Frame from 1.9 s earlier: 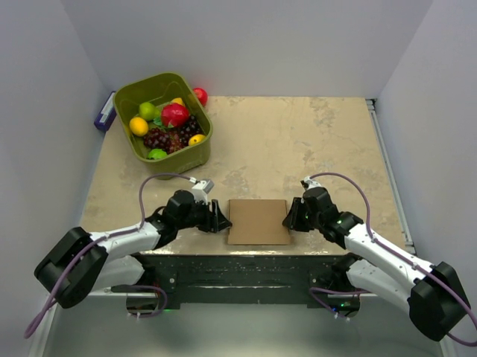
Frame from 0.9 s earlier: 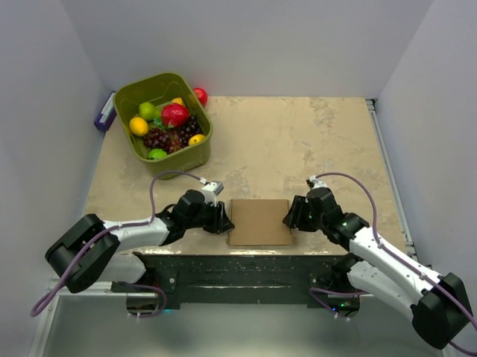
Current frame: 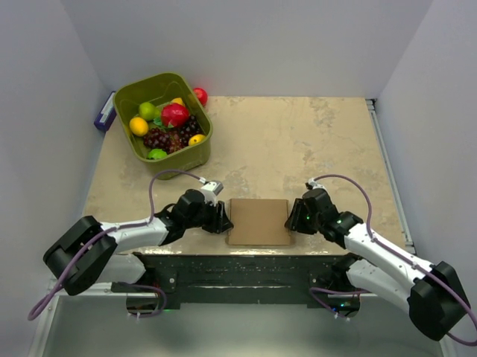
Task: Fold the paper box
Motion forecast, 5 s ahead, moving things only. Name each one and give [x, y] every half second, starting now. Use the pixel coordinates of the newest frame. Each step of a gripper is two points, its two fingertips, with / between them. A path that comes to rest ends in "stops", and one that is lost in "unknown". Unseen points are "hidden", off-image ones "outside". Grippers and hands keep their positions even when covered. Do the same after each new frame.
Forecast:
brown paper box: [259, 222] [259, 222] [253, 222] [246, 221] [246, 220] [248, 219] [248, 219] [250, 218] [252, 219] [249, 222] [246, 222]
robot's left gripper: [225, 222]/[232, 224] [217, 209]/[232, 213] [215, 204]/[230, 209] [211, 202]/[227, 205] [206, 208]/[221, 209] [208, 211]/[222, 211] [216, 213]/[228, 213] [227, 215]/[232, 215] [231, 215]/[235, 214] [226, 216]/[230, 213] [223, 218]/[226, 214]
robot's right gripper: [286, 224]/[294, 226] [274, 217]/[291, 220] [275, 223]/[284, 226] [274, 224]/[276, 225] [276, 225]/[276, 225] [278, 227]/[278, 227] [278, 227]/[278, 227] [279, 227]/[279, 227] [269, 209]/[285, 208] [233, 238]/[251, 223] [225, 244]/[240, 230]

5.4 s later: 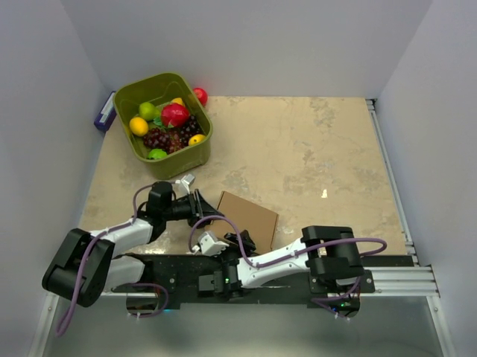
brown paper box: [244, 222] [245, 219] [252, 215] stops
robot's left gripper: [221, 220]/[224, 216] [218, 220]/[224, 212] [190, 188]/[203, 187] [199, 185]/[212, 199] [206, 175]/[219, 190] [212, 180]/[224, 194] [212, 186]/[220, 196] [215, 192]/[219, 197] [220, 196]/[220, 197] stops
robot's right gripper: [234, 238]/[245, 229] [239, 232]/[246, 225] [249, 220]/[256, 212] [249, 220]/[254, 212] [246, 218]/[250, 211] stops

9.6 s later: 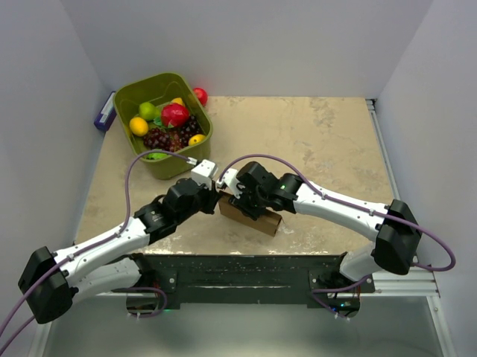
robot's right gripper: [246, 212]/[250, 205] [246, 212]/[250, 205] [246, 212]/[250, 205] [246, 212]/[250, 205] [246, 212]/[250, 205] [246, 212]/[250, 205] [246, 212]/[250, 205] [246, 212]/[250, 205] [249, 204]/[261, 193] [277, 209]/[289, 203] [288, 223]/[296, 221]

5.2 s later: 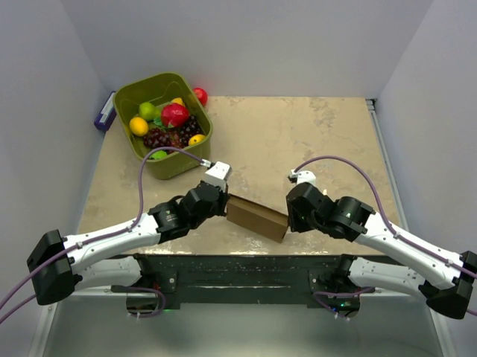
brown paper box: [258, 218] [259, 219] [260, 219] [262, 220] [263, 221] [263, 221] [264, 221] [264, 221] [263, 219] [265, 220] [267, 222]
robot's left gripper: [228, 195]/[228, 195] [230, 197]/[230, 197] [231, 201]/[231, 201] [231, 202]/[231, 202] [231, 202]/[231, 202] [232, 202]/[232, 202] [233, 202]/[233, 202] stops

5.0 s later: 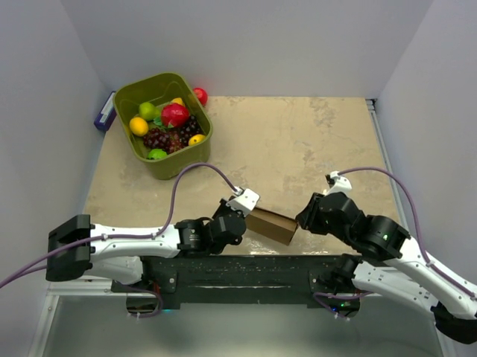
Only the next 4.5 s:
robot's left gripper: [236, 204]/[236, 204] [236, 204]/[236, 204] [236, 204]/[236, 204] [235, 204]/[235, 204] [235, 204]/[235, 204] [236, 204]/[236, 204] [236, 204]/[236, 204] [236, 204]/[236, 204] [233, 205]/[239, 209] [231, 209]/[239, 216]
robot's right gripper: [297, 217]/[303, 218] [296, 224]/[303, 225] [297, 224]/[297, 224] [296, 223]/[296, 223] [296, 224]/[296, 224] [297, 225]/[297, 225] [297, 224]/[297, 224] [297, 223]/[297, 223] [296, 220]/[296, 220] [295, 218]/[295, 218]

